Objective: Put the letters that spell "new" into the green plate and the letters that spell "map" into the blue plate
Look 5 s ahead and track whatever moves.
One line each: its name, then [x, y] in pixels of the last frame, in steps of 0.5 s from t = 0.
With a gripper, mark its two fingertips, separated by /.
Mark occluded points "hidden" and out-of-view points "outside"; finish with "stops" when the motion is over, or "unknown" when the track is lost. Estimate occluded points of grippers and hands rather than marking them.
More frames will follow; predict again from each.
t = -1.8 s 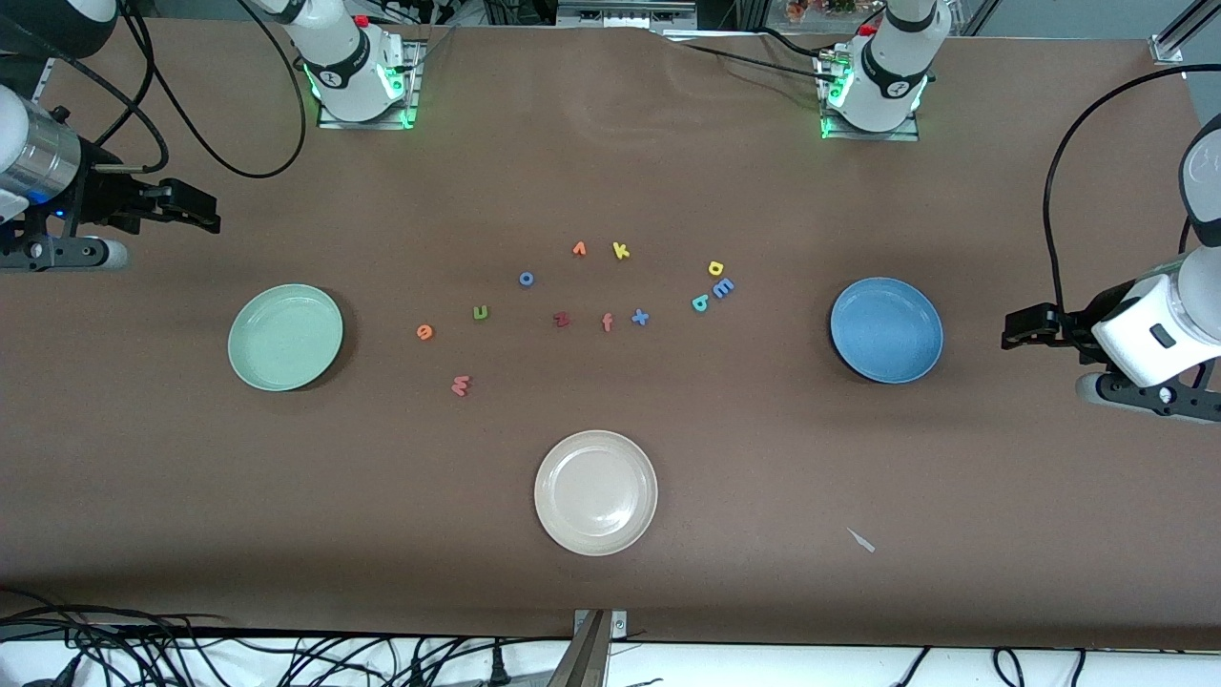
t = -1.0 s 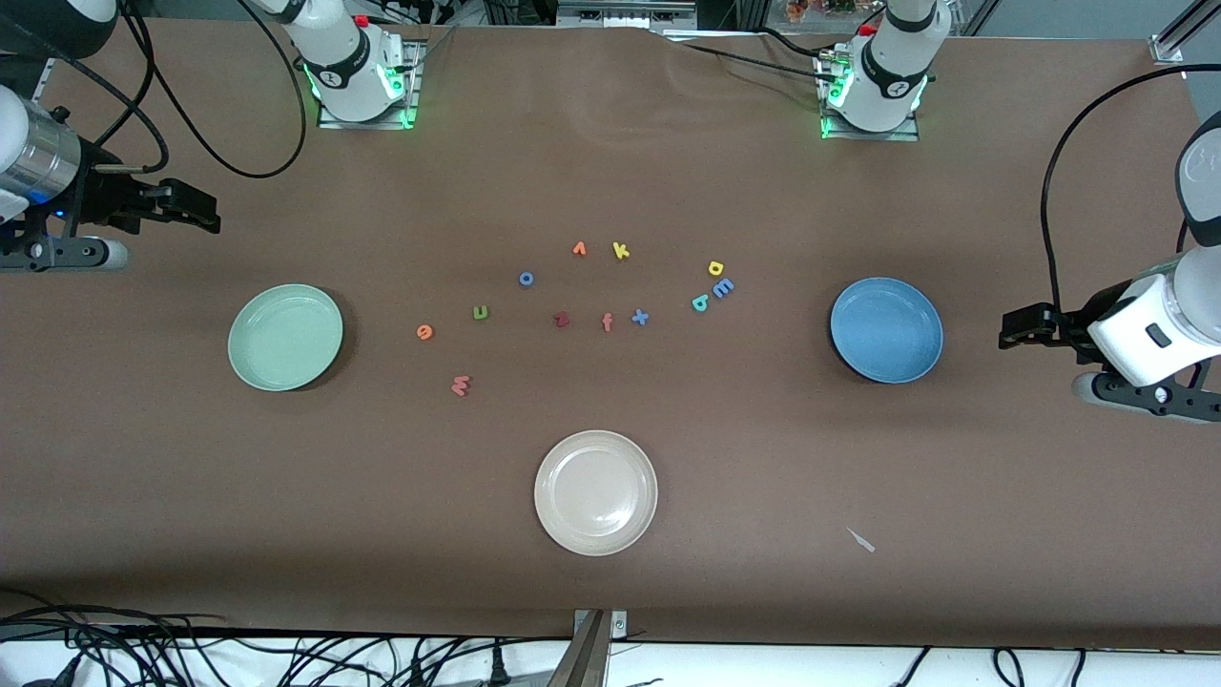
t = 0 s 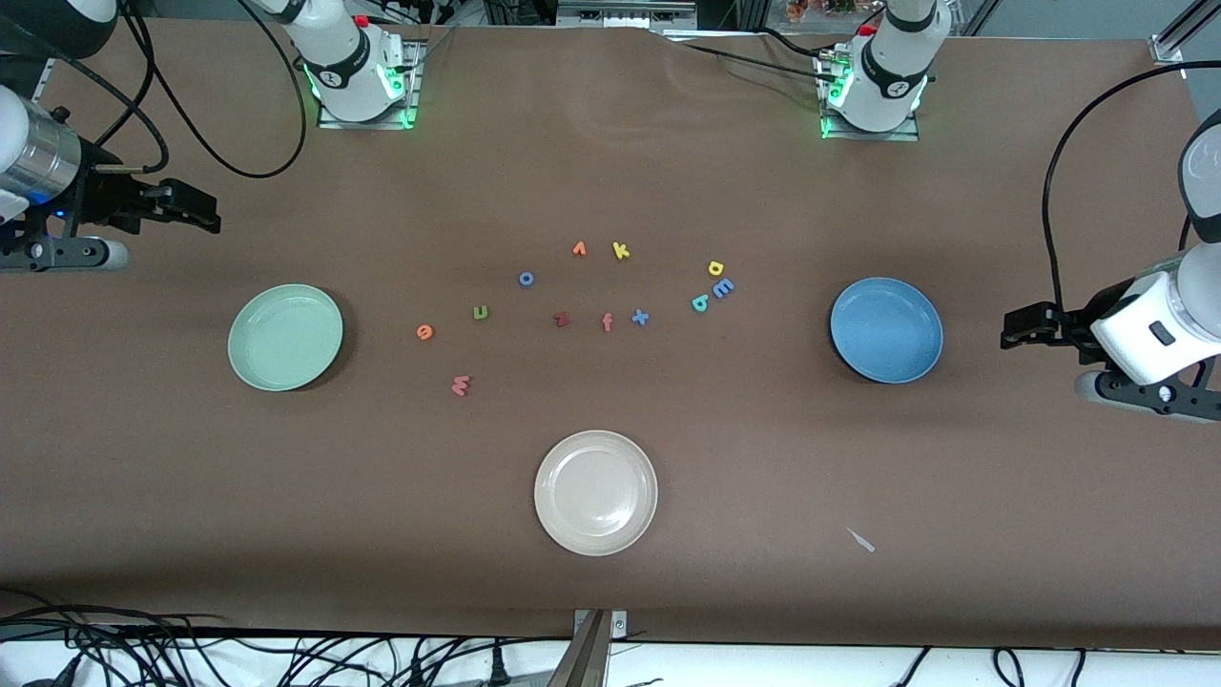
robot's left gripper: [1005, 341]/[1077, 355] [996, 340]/[1068, 355] [956, 334]/[1026, 353] [937, 331]/[1004, 350] [953, 334]/[1021, 351] [953, 334]/[1021, 350] [953, 333]/[1021, 350] [953, 333]/[1021, 350] [898, 303]/[962, 320] [789, 276]/[848, 289] [735, 272]/[783, 277]
robot's right gripper: [142, 227]/[215, 226] [143, 227]/[215, 226] [143, 227]/[215, 226] [143, 227]/[216, 226] [143, 227]/[216, 226] [143, 227]/[216, 226] [143, 227]/[216, 226] [143, 227]/[216, 226] [148, 231]/[221, 230] [186, 262]/[255, 259] [285, 311]/[348, 310]

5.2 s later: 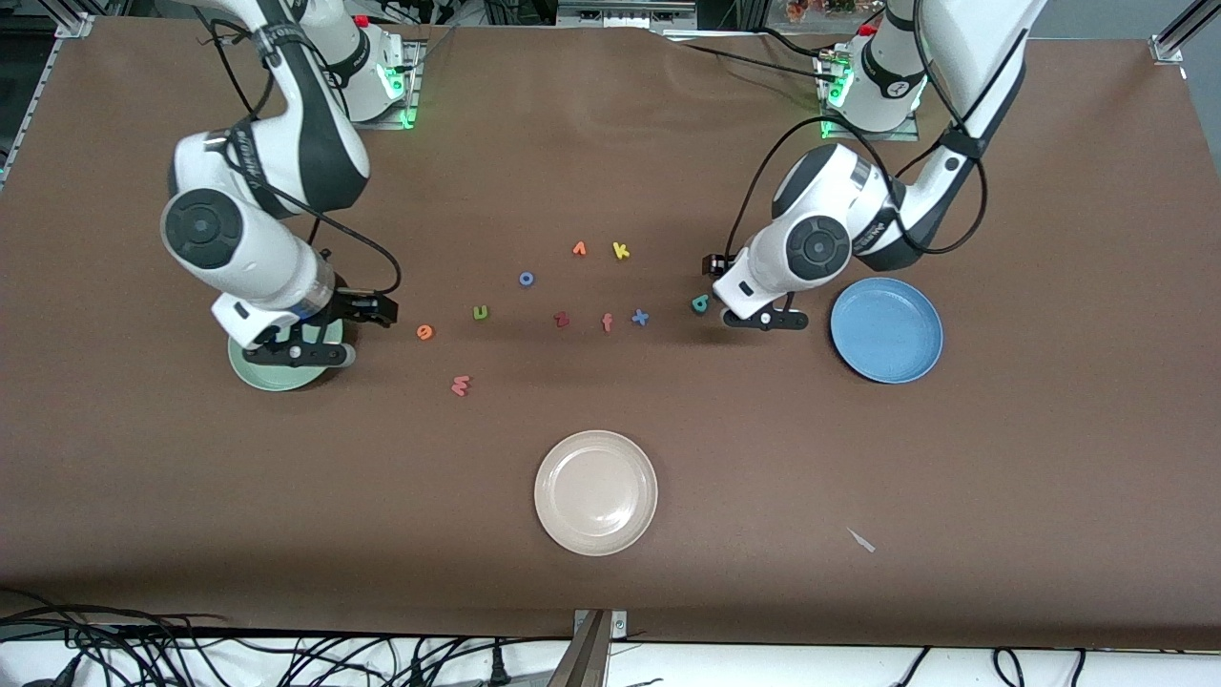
robot's left gripper: [716, 270]/[762, 273] [708, 269]/[744, 269] [700, 272]/[732, 269] [698, 268]/[726, 264] [701, 267]/[719, 264] [703, 267]/[718, 265] [722, 273]/[738, 270] [805, 293]/[822, 292] [866, 308]/[883, 309] [862, 316]/[888, 317] [816, 316]/[862, 319]
robot's right gripper: [323, 320]/[382, 321] [361, 325]/[413, 327] [394, 325]/[443, 331] [399, 325]/[445, 331] [405, 326]/[444, 332] [409, 328]/[438, 332] [407, 331]/[433, 334] [415, 333]/[429, 335] [411, 331]/[426, 334] [332, 329]/[348, 330] [280, 326]/[295, 325]

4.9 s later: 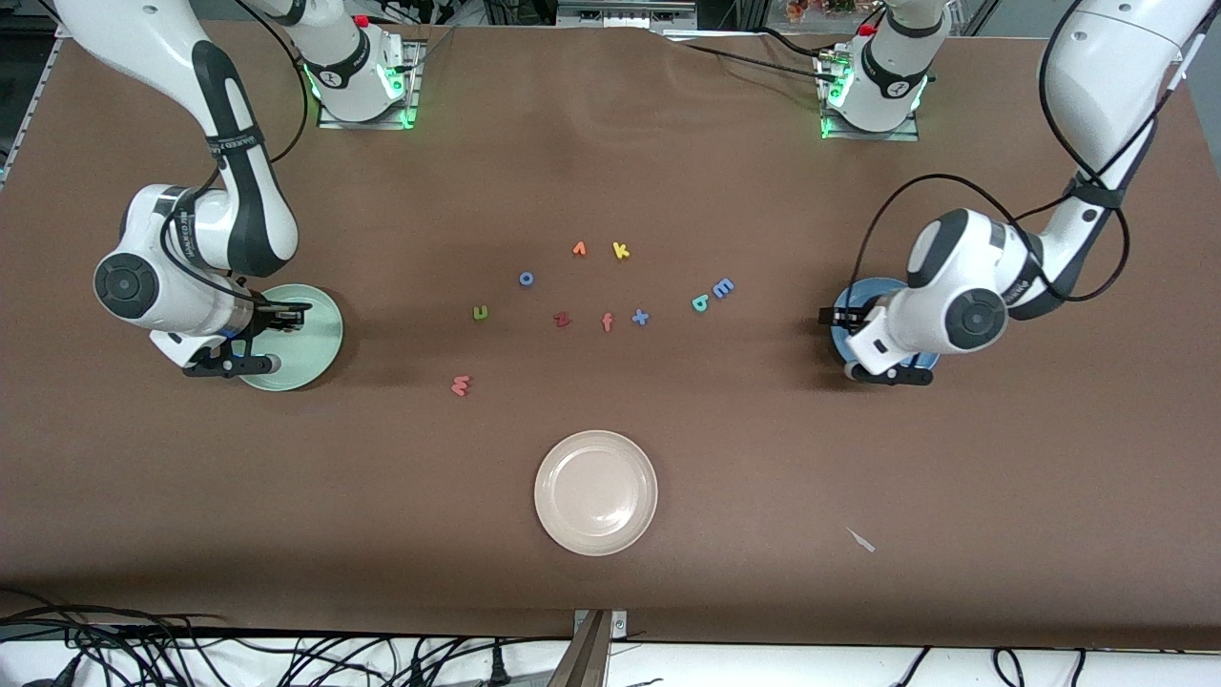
robot's left gripper: [825, 318]/[871, 321] [750, 305]/[793, 303] [709, 302]/[744, 296] [713, 293]/[740, 283] [717, 296]/[744, 285] [711, 292]/[738, 281] [708, 290]/[735, 278] [709, 292]/[733, 281] [712, 291]/[731, 283] [720, 309]/[739, 301] [788, 331]/[810, 325]
robot's right gripper: [280, 326]/[296, 325] [269, 329]/[310, 329] [320, 337]/[369, 347] [388, 357]/[433, 375] [427, 369]/[470, 390] [434, 375]/[473, 394] [446, 382]/[468, 393] [450, 384]/[463, 390] [393, 371]/[407, 374] [338, 334]/[352, 335] [280, 324]/[300, 323]

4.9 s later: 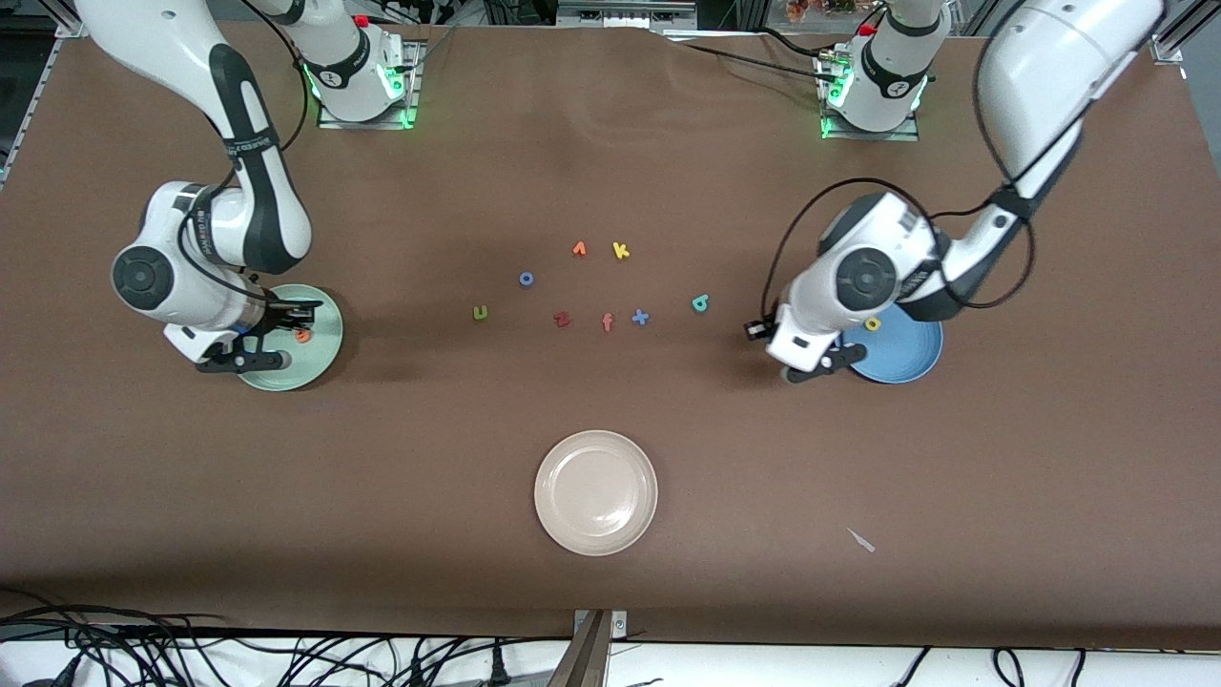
green letter n: [481, 311] [481, 311] [481, 311] hidden hidden hidden hidden hidden hidden hidden [282, 338]
robot's left gripper: [759, 331]/[781, 324] [844, 323]/[866, 321] [882, 312]/[903, 313] [880, 311]/[915, 314] [815, 319]/[863, 315] [706, 319]/[750, 311] [684, 312]/[723, 303] [684, 307]/[717, 299] [685, 306]/[713, 298] stops
robot's right gripper: [291, 325]/[305, 325] [284, 323]/[328, 324] [370, 314]/[417, 326] [430, 313]/[476, 324] [459, 308]/[507, 310] [456, 310]/[502, 309] [466, 311]/[496, 310] [477, 311]/[490, 311] [404, 318]/[418, 317] [315, 318]/[330, 318] [265, 318]/[300, 319]

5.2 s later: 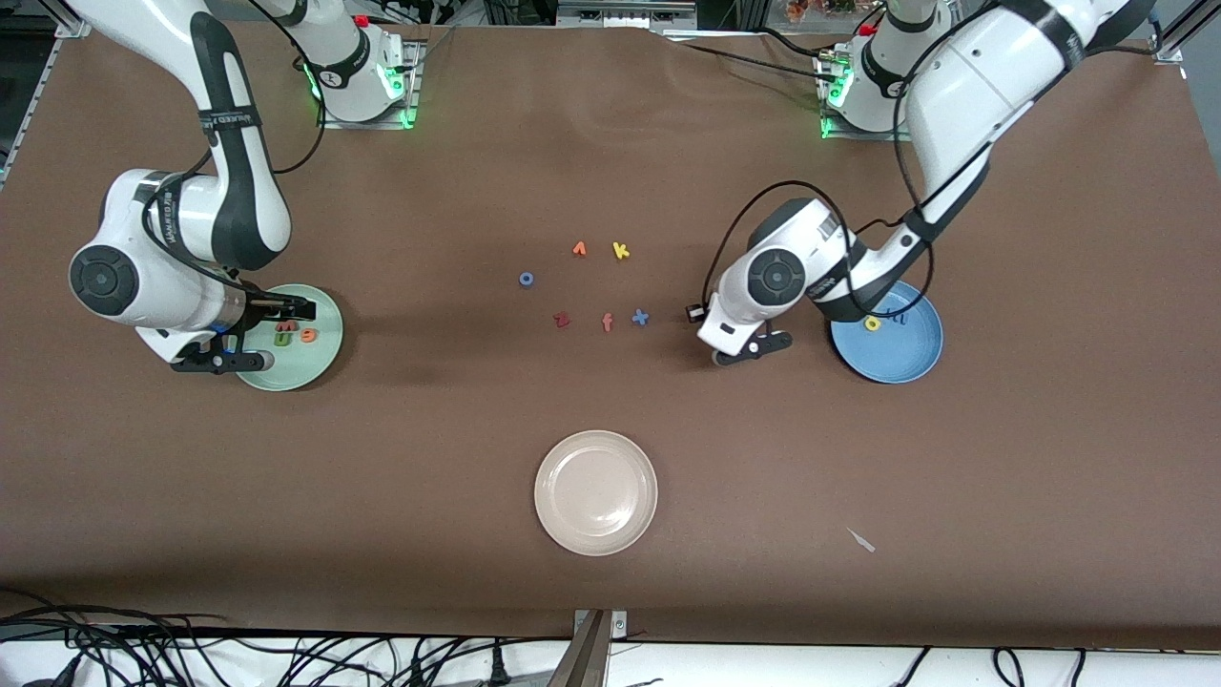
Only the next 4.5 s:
robot's left gripper: [708, 313]/[724, 308] [798, 315]/[817, 311] [845, 319]/[863, 317] [841, 323]/[874, 320] [875, 351]/[915, 347] [893, 379]/[947, 374] [914, 378]/[981, 383] [949, 366]/[1016, 371] [954, 344]/[1021, 350] [967, 339]/[1040, 343]
robot's right gripper: [256, 315]/[308, 315] [275, 302]/[331, 302] [274, 291]/[334, 286] [189, 257]/[260, 251] [103, 205]/[179, 204] [99, 208]/[175, 208] stops

